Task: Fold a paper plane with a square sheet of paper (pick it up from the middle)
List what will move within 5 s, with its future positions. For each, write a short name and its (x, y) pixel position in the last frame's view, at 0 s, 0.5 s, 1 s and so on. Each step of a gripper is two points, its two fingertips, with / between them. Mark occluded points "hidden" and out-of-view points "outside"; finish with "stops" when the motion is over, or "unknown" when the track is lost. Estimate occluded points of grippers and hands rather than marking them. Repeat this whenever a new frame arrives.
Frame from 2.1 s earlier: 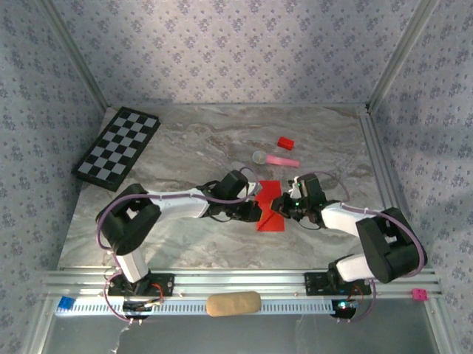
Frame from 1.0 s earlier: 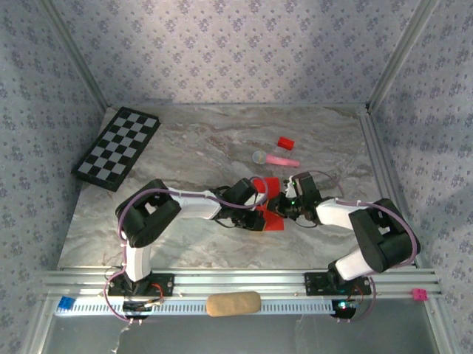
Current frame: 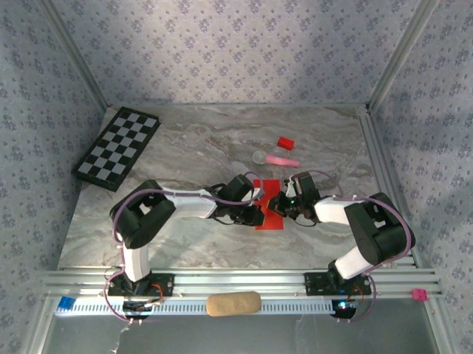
robot's left gripper: (263, 223)/(263, 223) (260, 227)/(261, 227) (255, 232)/(256, 232) (264, 213)/(265, 213) (264, 220)/(264, 220) (264, 221)/(265, 221) (264, 221)/(264, 221) (257, 224)/(260, 224) (260, 203)/(262, 204) (258, 213)/(259, 214) (255, 216)/(256, 216)
robot's right gripper: (268, 207)/(268, 207) (268, 207)/(268, 207) (269, 207)/(269, 207) (269, 207)/(269, 207) (270, 207)/(270, 207) (274, 211)/(274, 211) (285, 204)/(285, 204) (283, 203)/(285, 204) (280, 219)/(286, 224) (276, 226)/(283, 230) (274, 228)/(281, 233)

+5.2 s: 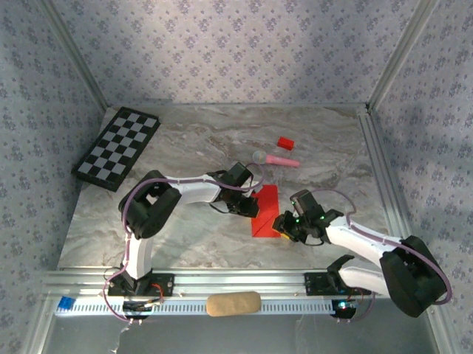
red paper sheet: (265, 211) (265, 209) (265, 209) (265, 209) (265, 209) (266, 209) (268, 203) (287, 193) (255, 200) (246, 202) (238, 204)
robot's left gripper: (256, 216)/(256, 216) (256, 216)/(257, 216) (256, 216)/(257, 216) (256, 216)/(256, 216) (256, 215)/(256, 215) (256, 215)/(256, 215) (244, 199)/(252, 200) (200, 186)/(212, 184) (164, 188)/(178, 181) (164, 192)/(177, 185) (208, 198)/(217, 194)
robot's right gripper: (274, 228)/(281, 233) (267, 219)/(274, 224) (266, 211)/(274, 216) (268, 210)/(274, 215) (269, 207)/(273, 210) (270, 206)/(271, 207) (273, 201)/(273, 201) (285, 189)/(285, 189) (250, 197)/(251, 196) (223, 205)/(232, 201) (253, 203)/(255, 203)

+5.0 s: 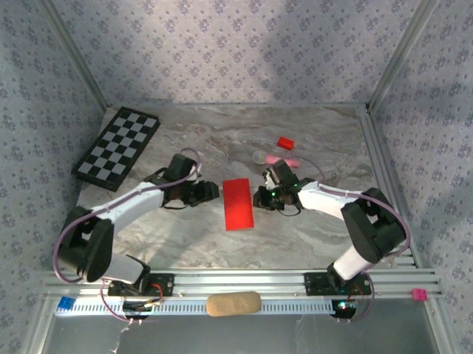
robot's left gripper: (208, 199)/(218, 195) (217, 203)/(227, 199) (220, 206)/(228, 201) (223, 207)/(230, 204) (227, 206)/(231, 204) (225, 205)/(231, 202) (225, 204)/(231, 200) (225, 208)/(232, 204) stops

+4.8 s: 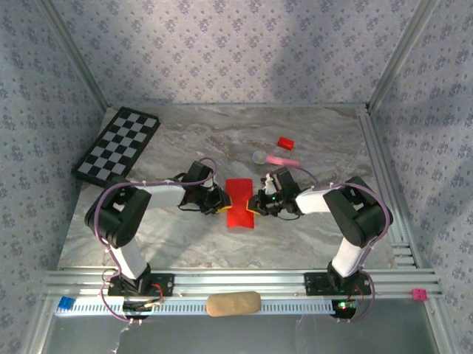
robot's left gripper: (228, 208)/(231, 206) (227, 209)/(232, 206) (229, 207)/(230, 206) (228, 204)/(229, 204) (229, 205)/(229, 204) (229, 205)/(229, 204) (228, 205)/(229, 204) (225, 207)/(230, 203) (224, 178)/(229, 175) (239, 189)/(241, 189) (238, 196)/(239, 196)
robot's right gripper: (247, 208)/(248, 208) (247, 208)/(248, 208) (247, 207)/(249, 208) (240, 206)/(250, 204) (226, 227)/(234, 214) (230, 225)/(236, 215) (232, 220)/(234, 217) (234, 219)/(234, 218) (233, 219)/(233, 219) (232, 220)/(232, 220) (233, 223)/(234, 223)

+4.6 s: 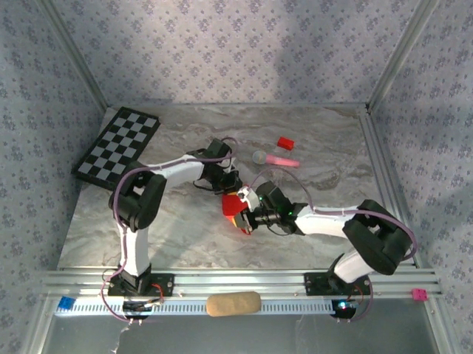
robot's right gripper: (233, 220)/(233, 220) (234, 223)/(234, 223) (240, 214)/(240, 214) stops

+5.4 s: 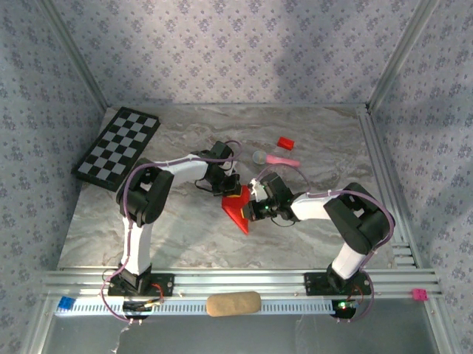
robot's left gripper: (238, 196)/(239, 196) (239, 196)/(240, 195) (236, 192)/(240, 191) (234, 191)/(234, 191) (236, 209)/(236, 209) (237, 209)/(237, 209) (236, 213)/(236, 212) stops
robot's right gripper: (242, 213)/(242, 213) (243, 214)/(243, 214) (242, 214)/(243, 214) (242, 214)/(243, 214) (243, 213)/(243, 213) (243, 213)/(243, 213) (243, 213)/(243, 213) (242, 214)/(243, 213) (244, 207)/(247, 207) (235, 222)/(235, 222) (236, 226)/(236, 226)

